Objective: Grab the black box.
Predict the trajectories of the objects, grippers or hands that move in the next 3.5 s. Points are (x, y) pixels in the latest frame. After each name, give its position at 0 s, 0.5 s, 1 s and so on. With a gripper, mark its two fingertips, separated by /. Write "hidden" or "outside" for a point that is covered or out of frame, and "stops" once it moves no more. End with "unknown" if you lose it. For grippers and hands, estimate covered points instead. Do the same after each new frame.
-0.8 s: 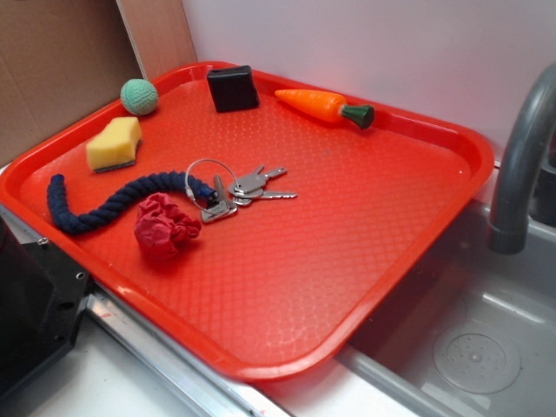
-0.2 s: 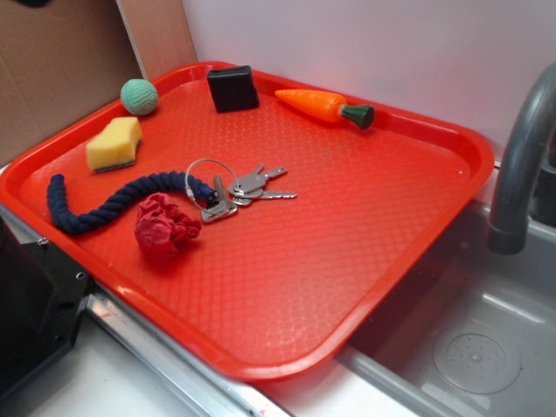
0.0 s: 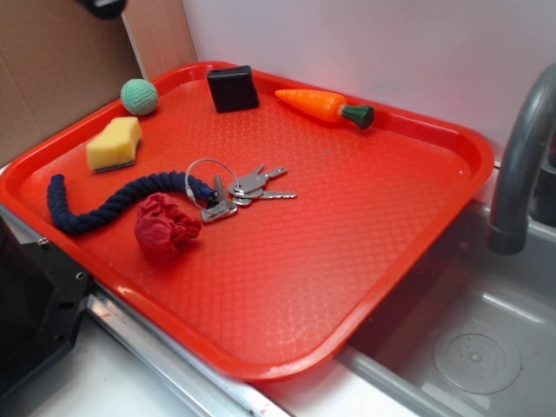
robot's right gripper: outside/(121, 11) outside/(139, 9) (156, 23)/(176, 62) (196, 48)/(204, 85) (213, 51)/(223, 82) (229, 61)/(242, 90) (239, 88)/(246, 109) (242, 95)/(247, 112)

